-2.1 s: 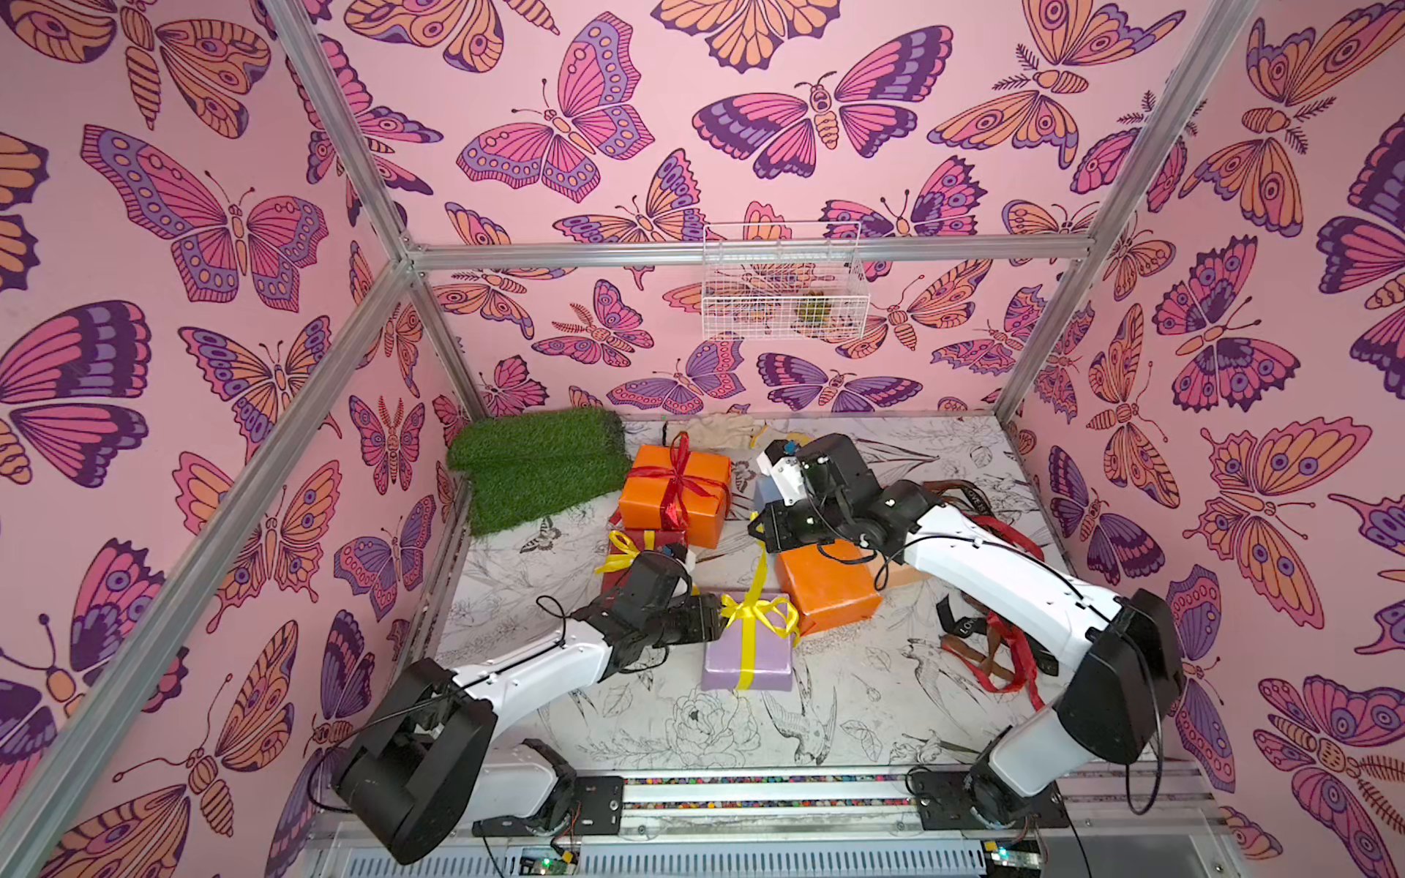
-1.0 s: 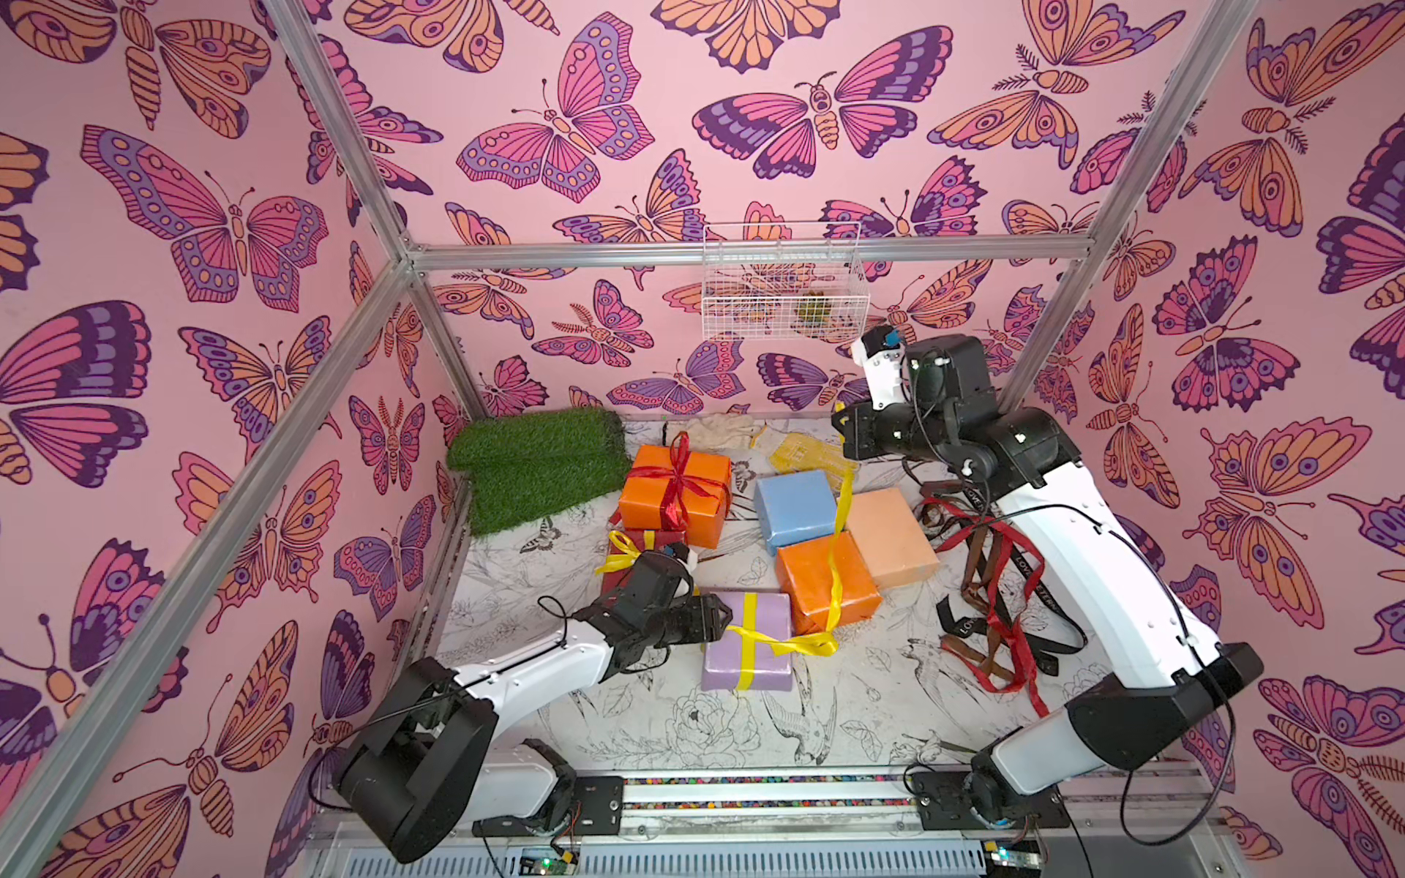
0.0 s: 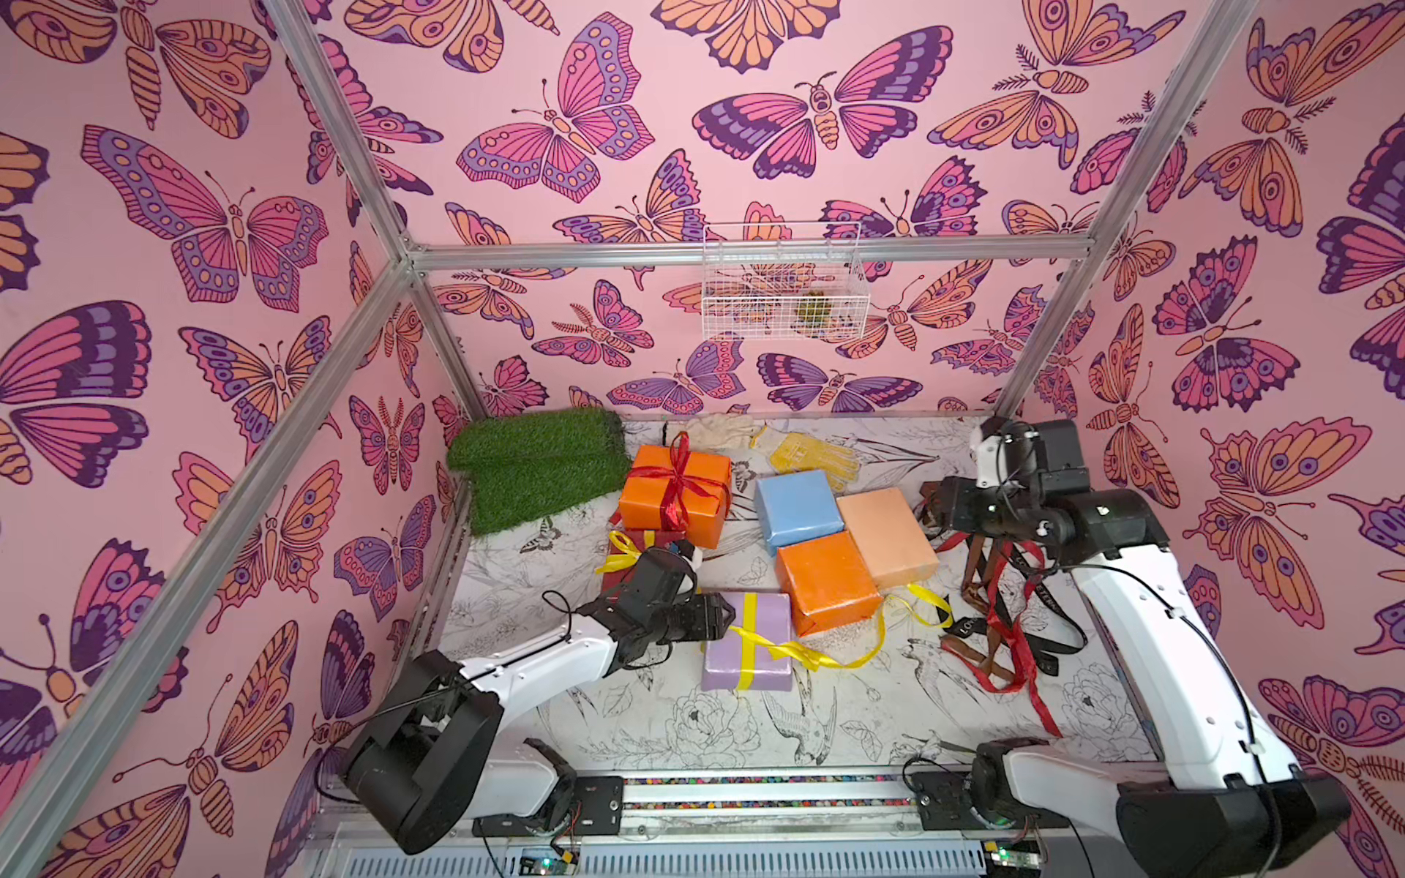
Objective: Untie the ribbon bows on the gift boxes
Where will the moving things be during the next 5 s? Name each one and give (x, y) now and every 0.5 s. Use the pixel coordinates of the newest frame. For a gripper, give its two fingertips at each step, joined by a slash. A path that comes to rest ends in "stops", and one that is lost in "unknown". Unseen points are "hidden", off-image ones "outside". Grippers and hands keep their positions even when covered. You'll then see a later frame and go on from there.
robot's right gripper: (927, 501)/(961, 508) (780, 590)/(797, 589) (742, 604)/(759, 604) (743, 615)/(759, 616) (729, 610)/(743, 612) (726, 608)/(734, 610) (728, 602)/(735, 602) (731, 603)/(734, 602) (725, 608)/(726, 608) (730, 587)/(731, 587) (730, 624)/(749, 623)

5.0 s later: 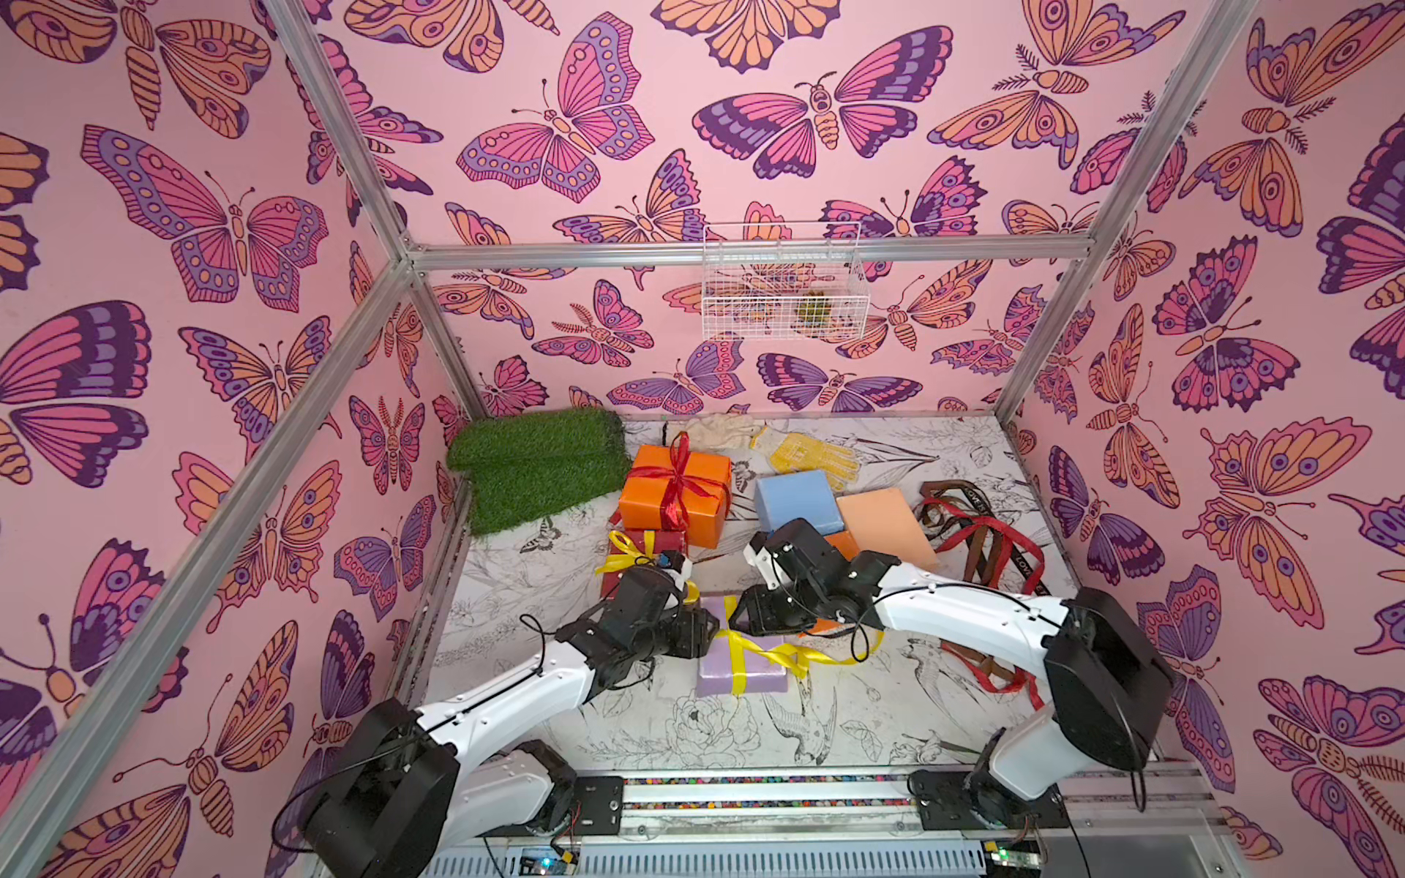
yellow ribbon: (810, 641) (810, 641) (806, 641) (805, 641) (804, 639) (804, 639) (807, 642) (813, 646) (812, 648) (819, 623) (830, 577)
robot's right gripper: (730, 624)/(749, 623) (715, 613)/(729, 615) (710, 607)/(719, 608) (706, 610)/(715, 608) (708, 611)/(716, 608) (711, 611)/(714, 609) (721, 610)/(721, 610) (742, 603)/(743, 603) (746, 588)/(746, 588) (757, 518)/(757, 518) (793, 424)/(793, 424)

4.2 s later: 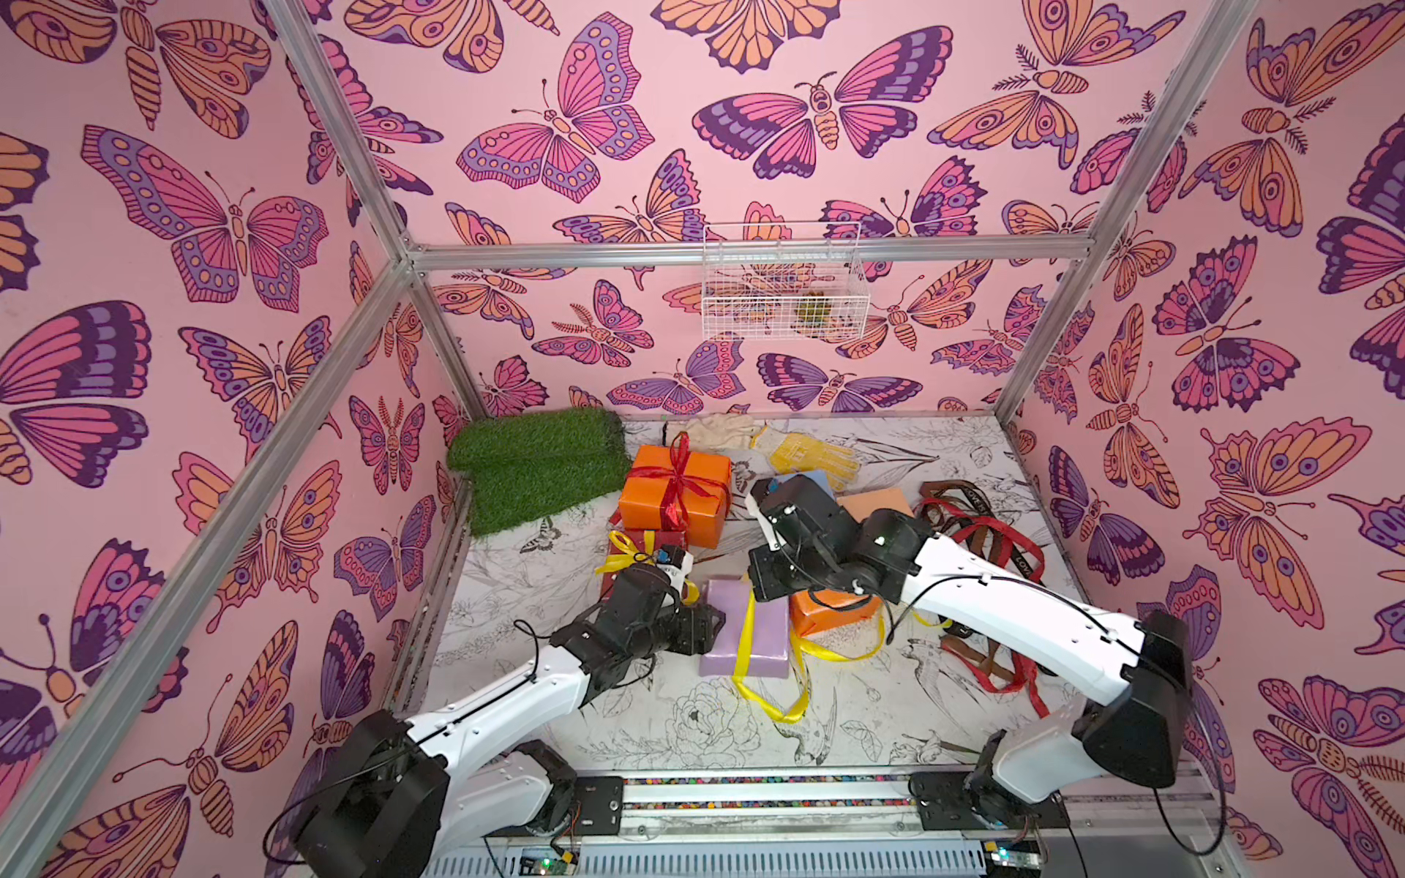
yellow ribbon: (812, 650) (823, 604) (834, 559) (845, 514) (972, 484) (988, 554) (967, 571) stops
robot's right gripper: (750, 573)/(750, 573) (768, 487)/(768, 487) (788, 399)/(788, 399) (869, 324)/(869, 324) (1121, 250)/(1121, 250) (1154, 347)/(1155, 347) (1021, 450)/(1021, 450) (960, 482)/(975, 486) (872, 494)/(924, 499) (793, 649)/(820, 646) (765, 653)/(785, 653)

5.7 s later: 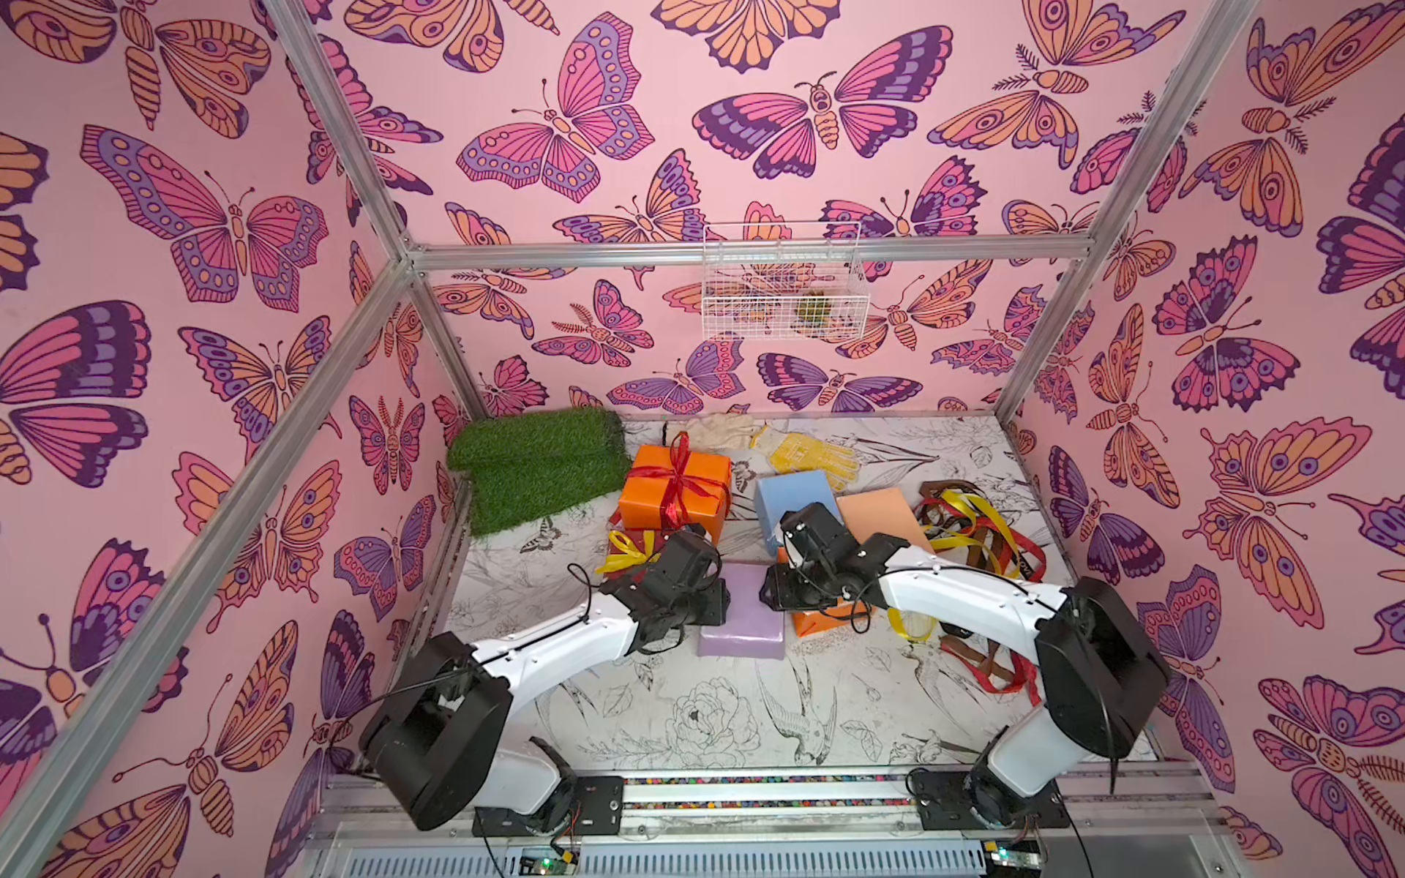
lilac gift box: (742, 610) (740, 587) (740, 584) (740, 584) (740, 584) (745, 584) (754, 591) (762, 593) (767, 595) (773, 593) (782, 591)
dark red gift box: (643, 573) (643, 573) (643, 573) (643, 573) (643, 573) (644, 574) (648, 596) (655, 648) (697, 678) (718, 677) (734, 676)
yellow ribbon: (645, 562) (645, 562) (646, 563) (648, 566) (652, 569) (652, 570) (655, 594) (664, 648) (704, 678) (727, 678) (745, 679)
plain orange box: (828, 584) (830, 582) (830, 582) (830, 582) (830, 582) (832, 582) (837, 582) (843, 581) (850, 575) (861, 571) (873, 566)
robot's left gripper: (706, 598)/(730, 599) (701, 576)/(727, 575) (674, 544)/(713, 542) (595, 548)/(631, 533) (600, 564)/(634, 550) (606, 560)/(637, 548) (610, 588)/(632, 577) (613, 635)/(638, 624) (662, 660)/(687, 655) (676, 666)/(702, 662) (699, 653)/(724, 651)
robot's right gripper: (760, 597)/(782, 597) (749, 563)/(773, 561) (753, 543)/(783, 536) (666, 564)/(690, 556) (659, 549)/(684, 540) (657, 564)/(681, 555) (660, 583)/(681, 577) (670, 643)/(692, 630) (718, 687)/(743, 673) (730, 683)/(756, 671) (752, 631)/(779, 624)

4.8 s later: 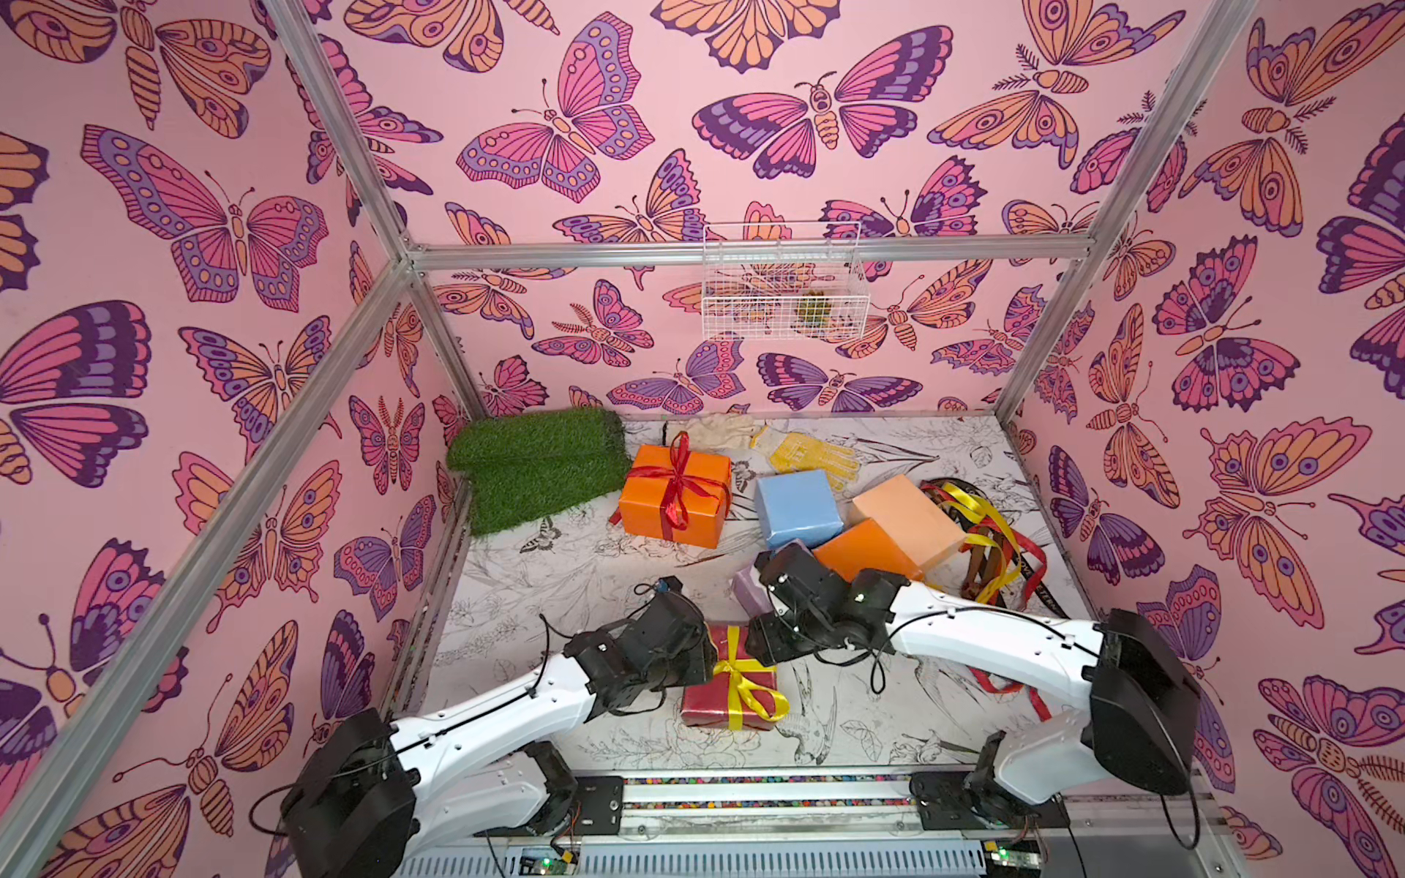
dark red gift box: (729, 676) (742, 676) (742, 676) (743, 676) (744, 676) (744, 676) (751, 676) (768, 674) (774, 674) (781, 670) (788, 666)
yellow ribbon: (740, 678) (753, 680) (755, 680) (756, 680) (757, 680) (757, 680) (764, 680) (780, 677) (783, 676) (787, 671) (793, 666)
robot's left gripper: (689, 658)/(715, 655) (704, 650)/(730, 649) (703, 654)/(728, 652) (702, 657)/(727, 656) (703, 659)/(728, 658) (703, 660)/(728, 659) (715, 656)/(740, 655) (733, 650)/(758, 650) (737, 649)/(762, 649) (741, 647)/(765, 647) (750, 649)/(775, 650)
robot's right gripper: (746, 649)/(773, 641) (765, 627)/(793, 621) (788, 629)/(812, 625) (789, 636)/(816, 633) (780, 615)/(806, 615) (771, 601)/(797, 600) (790, 651)/(809, 652) (804, 648)/(823, 650) (810, 635)/(836, 637) (802, 646)/(824, 650) (805, 614)/(826, 618)

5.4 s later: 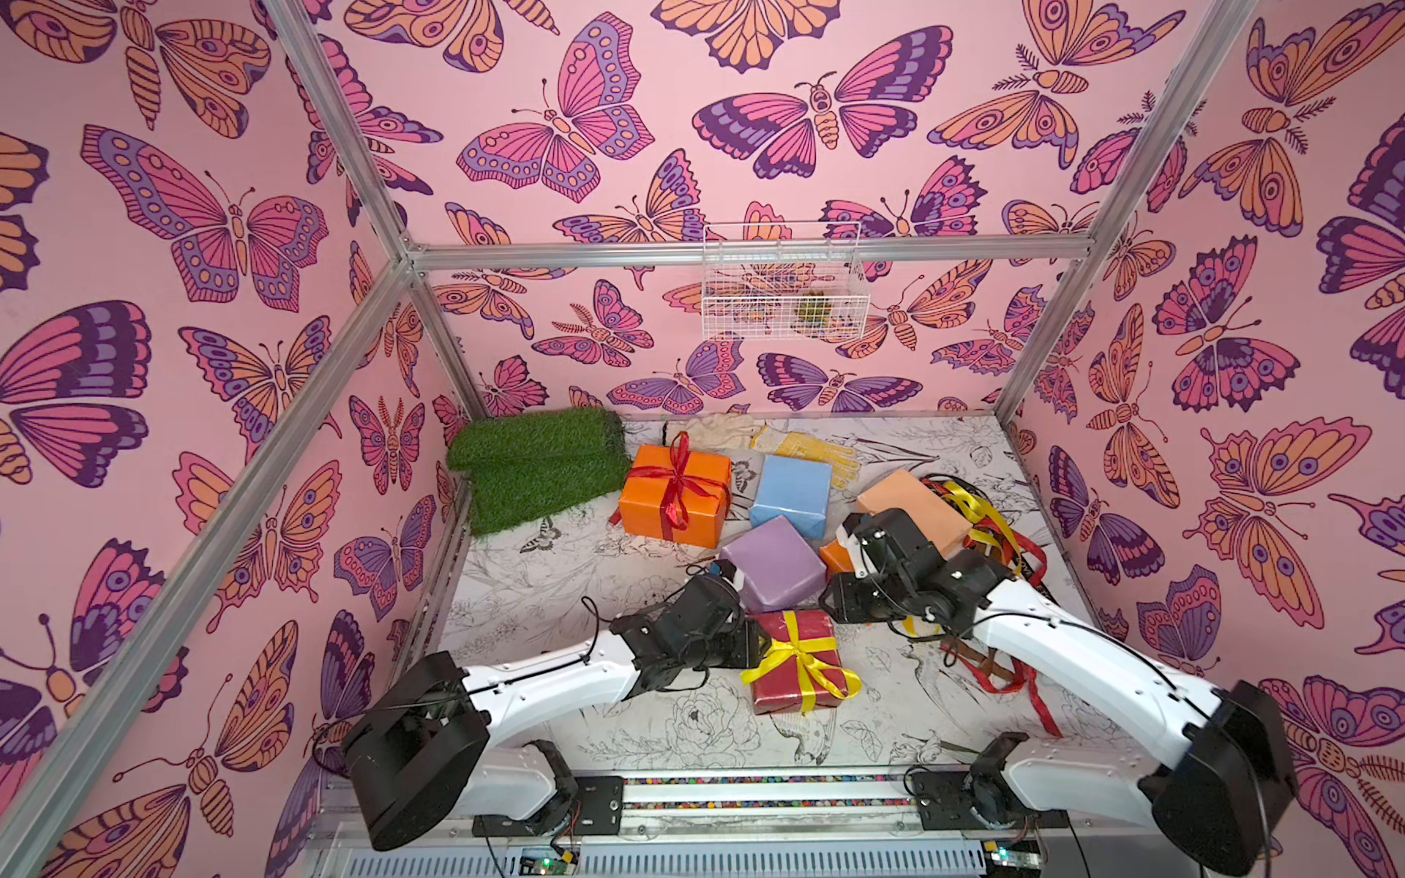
dark red gift box: (795, 663) (795, 663) (795, 663) (795, 663) (795, 663) (788, 672) (814, 691) (822, 697) stops
yellow ribbon: (799, 661) (799, 661) (799, 661) (799, 661) (799, 661) (796, 668) (809, 673) (818, 674) (823, 656) (823, 663) (823, 683)
robot's left gripper: (746, 640)/(770, 641) (743, 642)/(768, 643) (743, 643)/(767, 644) (743, 643)/(767, 644) (743, 643)/(767, 644) (743, 643)/(768, 644) (746, 642)/(770, 643) (724, 630)/(754, 632) (744, 643)/(773, 652) (756, 649)/(785, 659) (770, 651)/(797, 660)
robot's right gripper: (819, 603)/(841, 603) (817, 680)/(829, 675) (813, 691)/(827, 686) (813, 686)/(826, 681) (812, 681)/(812, 681) (805, 664)/(805, 664) (804, 625)/(805, 625) (799, 622)/(799, 622) (842, 506)/(842, 506) (861, 562)/(895, 566) (853, 682)/(878, 687)

